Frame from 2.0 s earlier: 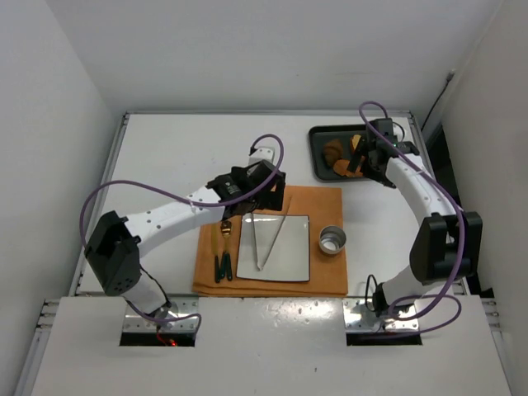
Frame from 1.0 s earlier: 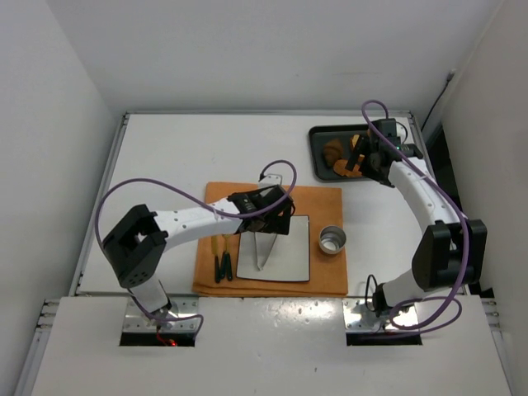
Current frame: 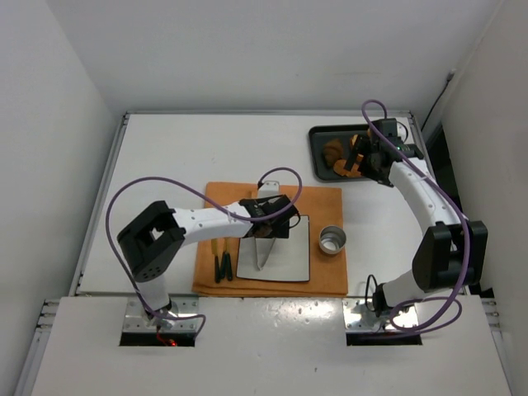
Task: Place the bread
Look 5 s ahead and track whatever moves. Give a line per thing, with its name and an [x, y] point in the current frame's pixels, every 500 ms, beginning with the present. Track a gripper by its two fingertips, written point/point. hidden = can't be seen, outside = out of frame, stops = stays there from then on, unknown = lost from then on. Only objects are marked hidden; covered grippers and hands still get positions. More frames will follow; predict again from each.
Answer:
metal tongs: [266, 229] [263, 228] [264, 227] [266, 226] [269, 222] [276, 202] [293, 169] [313, 162] stops
robot's left gripper: [251, 229]/[279, 230] [251, 229]/[278, 231] [253, 227]/[279, 229] [255, 226]/[281, 229] [259, 225]/[281, 228] [271, 201]/[286, 205] [281, 166]/[297, 170] [302, 162]/[315, 167] [303, 162]/[317, 166] [306, 161]/[319, 165] [309, 162]/[321, 165]
robot's right gripper: [351, 170]/[379, 181] [351, 172]/[378, 183] [351, 172]/[378, 183] [351, 172]/[378, 183] [351, 172]/[378, 183] [353, 172]/[380, 183] [359, 165]/[387, 177] [370, 158]/[400, 171] [374, 159]/[404, 173] stops

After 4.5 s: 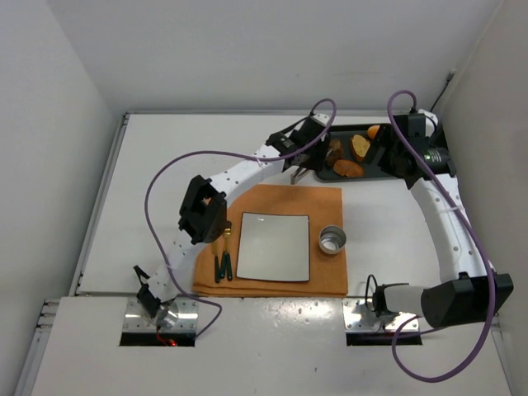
metal tongs: [316, 161] [316, 162] [316, 162] [316, 160] [315, 162] [314, 164] [316, 164] [316, 164] [305, 149] [270, 185] [254, 230]
dark brown croissant: [333, 152] [334, 151] [334, 150] [334, 150] [333, 151] [334, 151] [334, 150] [334, 148] [326, 127] [296, 161] [286, 207]
robot's left gripper: [306, 161]/[320, 165] [309, 162]/[321, 165] [306, 163]/[319, 167] [306, 159]/[320, 164] [305, 161]/[319, 166] [303, 167]/[316, 172] [306, 167]/[318, 171] [308, 167]/[317, 170] [306, 137]/[316, 140] [258, 189]/[268, 193] [249, 234]/[257, 240]

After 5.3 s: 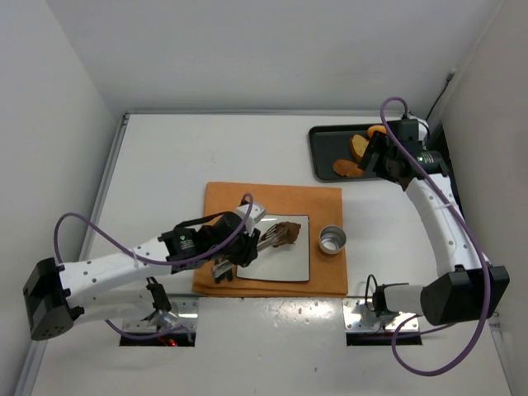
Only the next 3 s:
metal tongs: [253, 251] [252, 253] [240, 233] [197, 175] [178, 166] [175, 185] [175, 185]
robot's left gripper: [248, 248]/[257, 254] [240, 256]/[257, 267] [237, 235]/[254, 243] [189, 179]/[207, 175] [165, 180]/[182, 173] [158, 192]/[182, 182] [170, 148]/[199, 140]

